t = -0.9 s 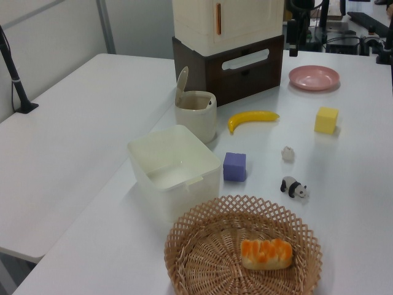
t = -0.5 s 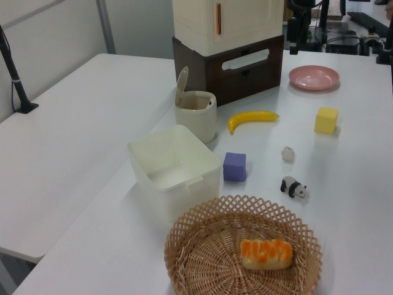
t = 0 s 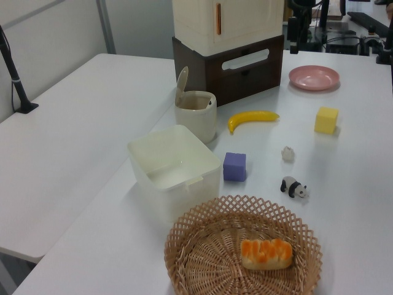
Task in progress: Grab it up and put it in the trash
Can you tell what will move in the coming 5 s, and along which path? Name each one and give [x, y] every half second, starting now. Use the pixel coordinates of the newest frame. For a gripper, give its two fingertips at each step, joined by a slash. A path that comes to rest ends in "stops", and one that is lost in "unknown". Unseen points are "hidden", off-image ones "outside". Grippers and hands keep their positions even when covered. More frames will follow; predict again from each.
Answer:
crumpled white paper ball: [288, 154] [288, 154] [288, 154] [288, 154] [288, 154] [288, 154] [288, 154] [288, 153] [289, 142] [293, 97] [295, 70]
gripper: [303, 43]/[294, 54] [303, 42]/[296, 53] [302, 44]/[295, 57] [300, 62]/[296, 75] [296, 94]/[295, 109] [296, 118]/[295, 134] [290, 141]/[290, 158] [289, 151]/[289, 162] [287, 151]/[287, 155] [290, 101]/[290, 105] [296, 66]/[296, 70]

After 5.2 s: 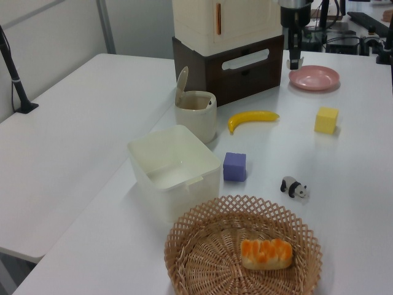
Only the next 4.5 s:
crumpled white paper ball: [295, 63] [270, 64] [229, 70] [208, 76] [204, 88] hidden hidden hidden hidden hidden
gripper: [293, 65]/[293, 69] [267, 66]/[266, 69] [227, 71]/[226, 74] [204, 76]/[202, 78] [203, 90]/[200, 94] [208, 80]/[196, 94] [229, 64]/[215, 77] [266, 55]/[253, 70] [282, 51]/[270, 65] [286, 49]/[275, 63]

